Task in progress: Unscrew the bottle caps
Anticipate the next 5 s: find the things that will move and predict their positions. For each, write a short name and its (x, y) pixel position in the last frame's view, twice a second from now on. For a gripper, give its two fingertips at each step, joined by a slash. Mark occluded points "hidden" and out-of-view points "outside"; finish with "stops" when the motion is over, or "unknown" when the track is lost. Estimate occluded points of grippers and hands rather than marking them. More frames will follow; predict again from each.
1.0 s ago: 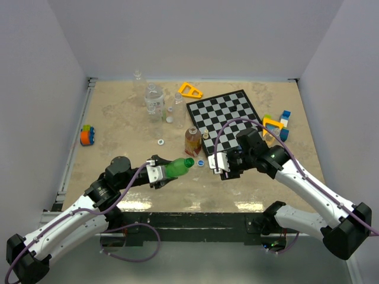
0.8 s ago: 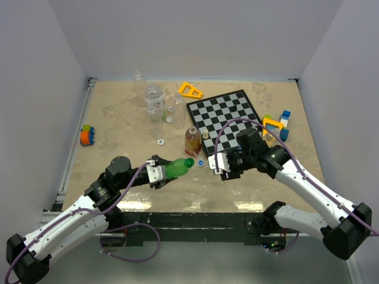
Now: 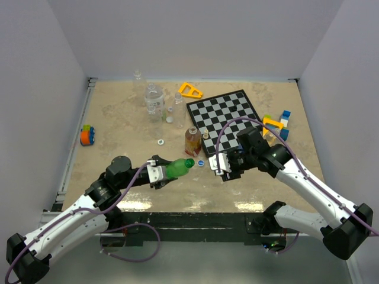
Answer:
green plastic bottle: (178, 168) (179, 169) (181, 170) (183, 170) (184, 169) (186, 169) (188, 169) (189, 168) (194, 167) (207, 164) (216, 164)
robot's left gripper: (174, 163)/(177, 177) (175, 164)/(178, 177) (177, 166)/(180, 179) (179, 166)/(181, 179) (181, 166)/(183, 179) (184, 167)/(186, 180) (189, 165)/(190, 179) (190, 164)/(191, 177) (189, 163)/(191, 179) (171, 152)/(178, 176) (166, 148)/(176, 171)
robot's right gripper: (221, 175)/(218, 163) (219, 174)/(216, 162) (216, 177)/(209, 164) (215, 181)/(207, 167) (215, 184)/(204, 164) (210, 176)/(197, 152) (203, 182)/(188, 160) (199, 179)/(187, 159) (195, 173)/(188, 161) (213, 165)/(209, 153) (221, 164)/(220, 152)

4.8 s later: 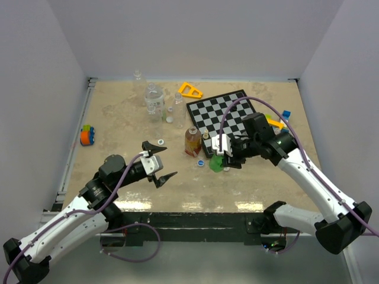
robot's left gripper: (167, 148)/(177, 171) (166, 149)/(176, 171) (166, 149)/(176, 171) (166, 149)/(176, 171) (166, 149)/(176, 171) (166, 149)/(176, 171) (157, 138)/(173, 155) (140, 107)/(163, 119) (124, 105)/(149, 117) (121, 111)/(146, 123) (120, 112)/(145, 124)
robot's right gripper: (221, 164)/(220, 152) (218, 168)/(217, 157) (215, 167)/(213, 157) (215, 170)/(214, 156) (217, 168)/(215, 149) (224, 161)/(223, 139) (239, 138)/(247, 111) (262, 91)/(291, 73) (278, 85)/(313, 73) (281, 85)/(316, 74) (283, 83)/(319, 72)

